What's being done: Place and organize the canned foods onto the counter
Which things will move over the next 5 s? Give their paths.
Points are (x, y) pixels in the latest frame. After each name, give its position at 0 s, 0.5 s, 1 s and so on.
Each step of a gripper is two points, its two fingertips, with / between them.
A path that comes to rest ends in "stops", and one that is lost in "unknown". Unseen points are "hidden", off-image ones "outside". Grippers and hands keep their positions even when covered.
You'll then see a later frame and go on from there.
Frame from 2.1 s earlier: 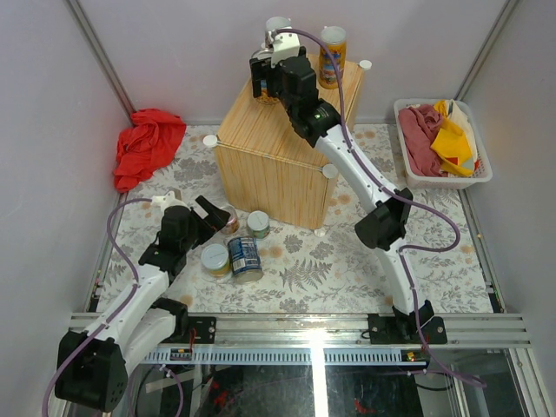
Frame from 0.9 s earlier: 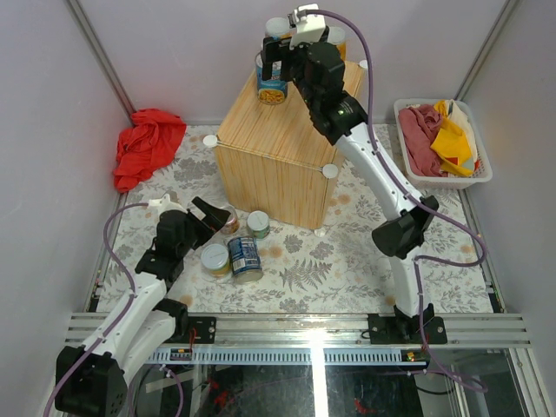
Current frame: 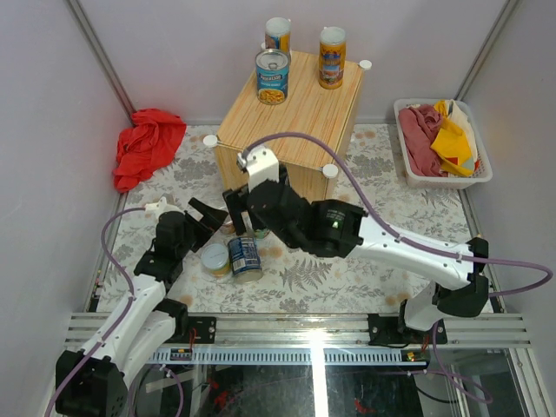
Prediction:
dark blue can: (245, 259) (245, 259) (245, 259) (244, 260) (242, 260) (242, 260) (248, 265) (253, 269) (246, 248) (255, 157) (294, 89)
robot's left gripper: (210, 230)/(227, 213) (208, 234)/(224, 216) (206, 237)/(222, 219) (205, 239)/(222, 221) (202, 237)/(219, 218) (202, 238)/(219, 220) (202, 238)/(218, 220) (203, 240)/(219, 221) (203, 240)/(220, 221) (205, 239)/(222, 221) (203, 235)/(220, 217)
robot's right gripper: (231, 209)/(263, 193) (236, 259)/(267, 247) (234, 262)/(263, 253) (232, 255)/(260, 248) (228, 257)/(256, 249) (226, 261)/(254, 254) (234, 263)/(260, 254) (240, 278)/(263, 258) (233, 259)/(256, 235) (226, 170)/(258, 146) (277, 81)/(312, 70)

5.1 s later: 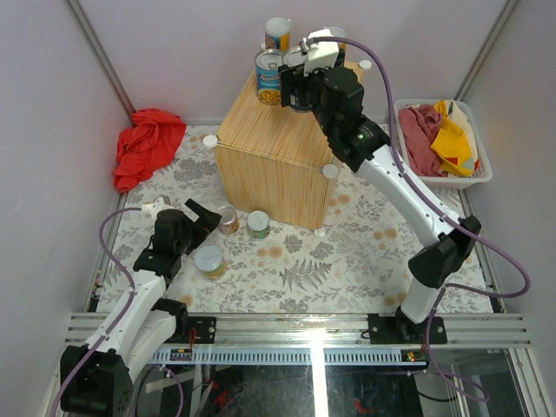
dark blue can: (300, 80) (312, 79) (317, 80) (317, 82) (317, 83) (317, 85) stops
robot's right gripper: (281, 76)/(316, 66) (297, 78)/(328, 71) (302, 72)/(333, 66) (302, 78)/(332, 73) (301, 79)/(331, 74) (299, 76)/(330, 71) (304, 71)/(337, 66) (279, 87)/(318, 73) (238, 195)/(268, 171) (241, 233)/(269, 215) (246, 240)/(273, 227)

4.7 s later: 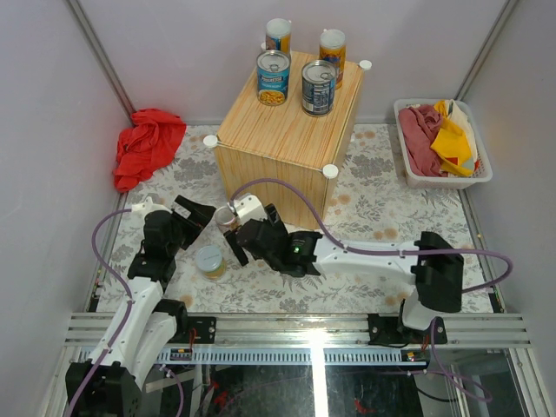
small green can: hidden hidden (258, 224) (257, 225) (256, 226) (252, 225) (238, 212) (243, 192) (245, 180) (242, 178) (241, 177)
robot's left gripper: (200, 227)/(215, 208) (200, 229)/(215, 210) (200, 229)/(215, 211) (200, 231)/(215, 212) (199, 231)/(214, 212) (201, 225)/(214, 205) (217, 193)/(221, 179) (231, 181)/(226, 176) (232, 182)/(222, 183) (235, 186)/(224, 188) (240, 182)/(229, 184)
robot's right gripper: (240, 245)/(267, 228) (244, 236)/(271, 224) (248, 233)/(274, 222) (244, 230)/(269, 220) (247, 230)/(266, 222) (243, 225)/(263, 218) (235, 211)/(252, 207) (249, 182)/(261, 184) (246, 176)/(256, 181) (243, 172)/(250, 179) (242, 171)/(249, 179)

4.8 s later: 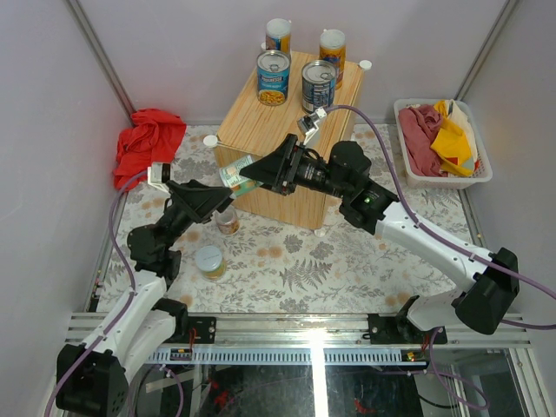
small green can: (241, 176) (240, 178) (240, 180) (242, 183) (245, 188) (248, 193) (250, 197) (250, 202) (247, 183) (264, 160) (289, 142)
robot's left gripper: (241, 185)/(230, 187) (238, 179)/(228, 181) (240, 179)/(234, 181) (242, 182)/(238, 183) (244, 187)/(241, 189) (245, 190)/(243, 192) (246, 190)/(246, 191) (243, 194)/(248, 193) (238, 177)/(250, 176) (246, 148)/(265, 148) (277, 125)/(301, 129)
robot's right gripper: (242, 171)/(249, 178) (242, 174)/(249, 182) (242, 174)/(248, 182) (245, 178)/(250, 185) (247, 184)/(253, 191) (252, 192)/(259, 198) (256, 196)/(266, 201) (266, 208)/(283, 209) (275, 205)/(297, 196) (290, 188)/(317, 174) (289, 171)/(317, 154)

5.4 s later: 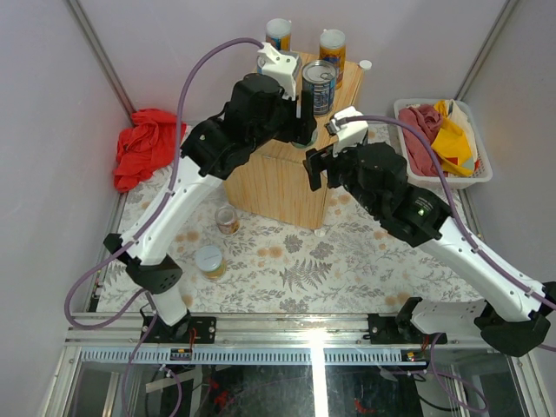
small green can: (303, 131) (301, 138) (300, 140) (300, 137) (299, 133) (286, 121) (274, 113) (264, 112) (256, 111) stops
robot's left gripper: (286, 114)/(311, 119) (287, 122)/(311, 128) (282, 117)/(315, 125) (254, 110)/(288, 112) (234, 125)/(266, 123) (221, 139)/(252, 133) (217, 145)/(247, 138) (213, 150)/(242, 142) (209, 164)/(238, 154) (208, 183)/(238, 172) (207, 203)/(236, 192)
robot's right gripper: (304, 160)/(334, 145) (308, 156)/(339, 144) (302, 157)/(332, 145) (294, 153)/(322, 143) (288, 142)/(312, 135) (275, 131)/(297, 124) (260, 119)/(282, 112) (248, 119)/(269, 111) (242, 121)/(264, 112) (240, 122)/(265, 110) (245, 117)/(271, 105)

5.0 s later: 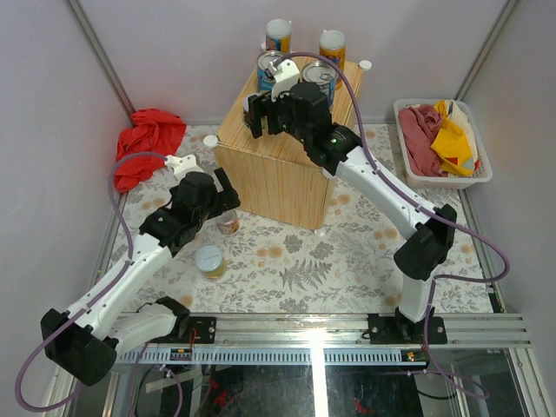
small orange and pink can: (228, 221) (228, 221) (228, 221) (228, 221) hidden hidden hidden hidden (231, 211) (237, 208) (243, 205)
robot's left gripper: (208, 204)/(236, 193) (212, 219)/(240, 209) (214, 223)/(241, 214) (215, 225)/(241, 217) (221, 224)/(237, 219) (220, 225)/(236, 220) (220, 220)/(237, 214) (220, 221)/(236, 214) (224, 218)/(239, 211) (230, 215)/(243, 207) (236, 213)/(248, 205)
robot's right gripper: (245, 117)/(272, 105) (251, 125)/(279, 110) (251, 135)/(279, 119) (248, 143)/(276, 126) (272, 81)/(307, 66) (336, 53)/(380, 38) (308, 98)/(354, 65) (301, 111)/(349, 76) (303, 103)/(352, 75) (303, 102)/(343, 91) (288, 128)/(323, 120)

